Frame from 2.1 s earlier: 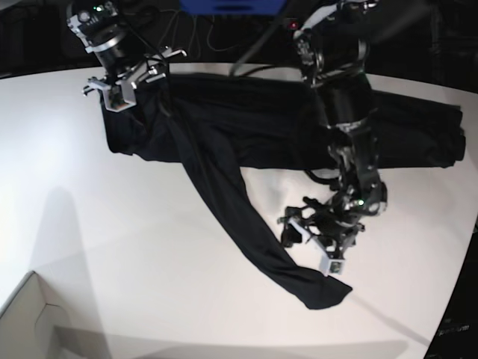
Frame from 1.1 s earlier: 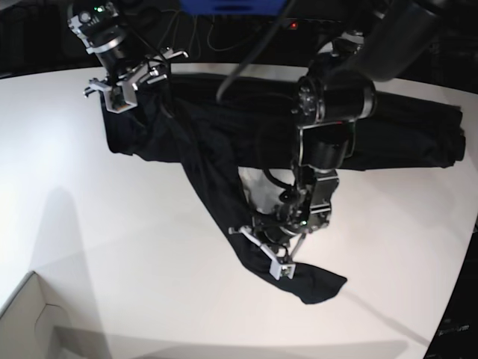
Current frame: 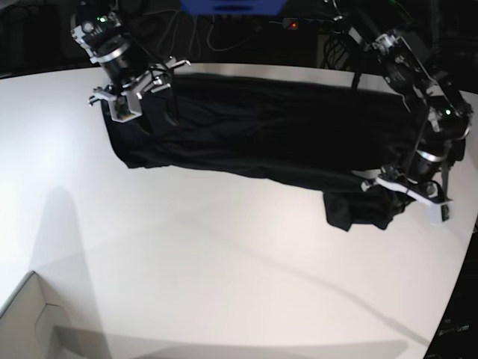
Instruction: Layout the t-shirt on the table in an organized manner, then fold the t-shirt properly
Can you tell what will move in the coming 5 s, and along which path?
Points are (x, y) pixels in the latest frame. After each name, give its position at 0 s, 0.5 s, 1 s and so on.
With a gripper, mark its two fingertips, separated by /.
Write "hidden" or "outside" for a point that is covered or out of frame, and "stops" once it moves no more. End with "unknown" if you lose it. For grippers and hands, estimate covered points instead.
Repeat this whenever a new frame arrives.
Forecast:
black t-shirt: (287, 135) (284, 129) (283, 128) (283, 127) (283, 127) (283, 127) (283, 128) (282, 127) stops
robot's left gripper: (386, 213)/(384, 214) (406, 153)/(405, 153) (404, 132)/(403, 132) (398, 120)/(393, 122) (420, 131)/(404, 138) (409, 195)/(392, 205) (378, 201)/(360, 207) (378, 201)/(377, 201) (460, 163)/(460, 163) (470, 150)/(470, 150) (469, 138)/(455, 154)
robot's right gripper: (173, 122)/(150, 130) (198, 142)/(172, 153) (227, 142)/(202, 156) (226, 140)/(203, 153) (225, 140)/(201, 153) (223, 138)/(200, 150) (210, 142)/(187, 153) (208, 143)/(185, 154) (211, 143)/(187, 154) (211, 142)/(187, 154) (210, 139)/(186, 150)

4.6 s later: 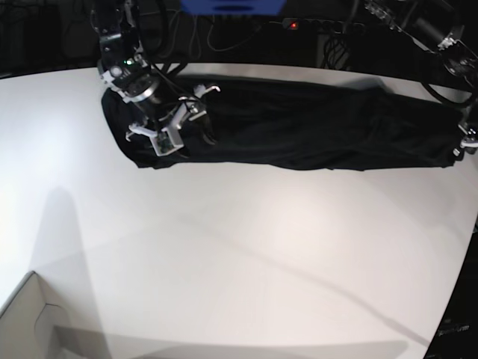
black t-shirt: (279, 126) (279, 126) (279, 126) (279, 126) (279, 126) (279, 126) (280, 126) (287, 126) (305, 130) (289, 127) (282, 125)
robot's left gripper: (468, 150)/(468, 150) (471, 134)/(454, 153) (472, 122)/(455, 143) (471, 132)/(451, 151) (461, 141)/(437, 153) (458, 133)/(435, 144) (447, 141)/(440, 144) (452, 145)/(448, 147) outside/(477, 189) (409, 174)/(403, 174) (359, 166)/(353, 163)
robot's right gripper: (211, 142)/(187, 154) (210, 136)/(186, 148) (210, 131)/(186, 143) (211, 131)/(186, 143) (210, 131)/(186, 143) (210, 131)/(186, 143) (201, 133)/(175, 145) (186, 123)/(160, 133) (176, 121)/(150, 131) stops

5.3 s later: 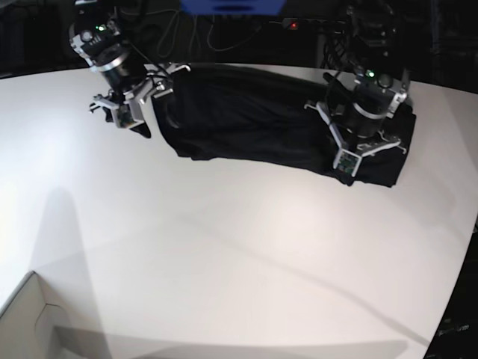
robot's left gripper: (343, 157)/(336, 154) (325, 158)/(318, 155) (319, 157)/(309, 150) (310, 154)/(294, 143) (314, 159)/(296, 148) (384, 182)/(367, 180) (343, 155)/(326, 151) (296, 138)/(280, 127) (441, 156)/(426, 157) (454, 137)/(441, 141) (452, 137)/(439, 141)
robot's right gripper: (174, 124)/(149, 134) (175, 124)/(149, 134) (175, 123)/(149, 132) (175, 123)/(149, 132) (175, 123)/(149, 132) (175, 124)/(149, 133) (175, 124)/(149, 133) (173, 124)/(148, 133) (166, 119)/(136, 124) (161, 106)/(134, 108) (191, 105)/(171, 107)

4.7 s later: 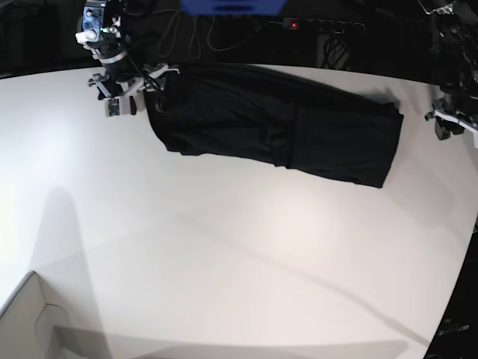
black t-shirt: (273, 123) (280, 125) (285, 128) (293, 133) (309, 137) (322, 139) (315, 141) (298, 142) stops
robot's left gripper: (451, 133)/(439, 136) (450, 134)/(437, 138) (430, 145)/(417, 148) (404, 145)/(390, 146) (401, 131)/(387, 132) (401, 124)/(387, 124) (386, 121)/(372, 120) (373, 117)/(359, 113) (402, 107)/(387, 103) (351, 163)/(334, 156) (336, 160)/(320, 152)
robot's right gripper: (161, 107)/(134, 109) (189, 105)/(182, 106) (176, 133)/(174, 133) (228, 143)/(226, 143) (330, 151)/(328, 152) (370, 144)/(369, 146) (390, 156)/(388, 162) (394, 148)/(389, 162) (326, 216)/(307, 233) (197, 202)/(175, 210) (169, 171)/(147, 178)

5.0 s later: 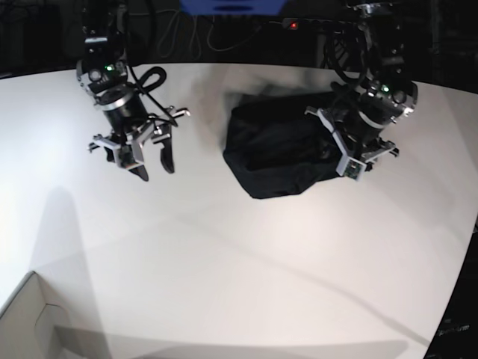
black t-shirt: (296, 141) (297, 141) (313, 144) (318, 143) (323, 143) (326, 143) (326, 144) (326, 145) (326, 146) (326, 147) (332, 145)
robot's left gripper: (336, 160)/(320, 152) (335, 165)/(319, 157) (360, 171)/(359, 171) (367, 170)/(366, 170) (379, 162)/(379, 161) (383, 151)/(355, 144) (316, 155)/(287, 148) (308, 162)/(280, 155) (295, 163)/(275, 159) (283, 164)/(282, 164) (322, 144)/(321, 144)
robot's right gripper: (169, 171)/(147, 178) (169, 171)/(147, 178) (171, 171)/(149, 177) (225, 153)/(203, 164) (260, 139)/(236, 155) (254, 137)/(230, 153) (215, 133)/(191, 148) (195, 130)/(171, 143) (195, 123)/(171, 136) (195, 120)/(171, 133) (197, 119)/(173, 132)

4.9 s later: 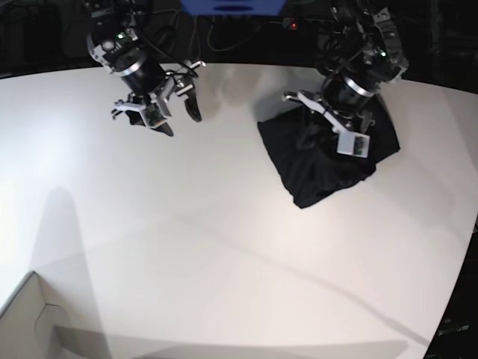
black t-shirt: (327, 147) (344, 140) (358, 134) (358, 132) (358, 132) (358, 130) (364, 126) (375, 120) (380, 115) stops
robot's left gripper: (301, 145)/(300, 145) (348, 140)/(347, 140) (366, 135)/(352, 135) (400, 131)/(377, 134) (383, 94)/(361, 97) (378, 96)/(361, 98) (405, 105)/(404, 105) (431, 96)/(430, 97) (441, 93)/(434, 97) (468, 103)/(452, 113) (414, 160)/(394, 165)
robot's right gripper: (195, 120)/(171, 132) (198, 119)/(174, 132) (198, 114)/(174, 127) (202, 111)/(178, 123) stops

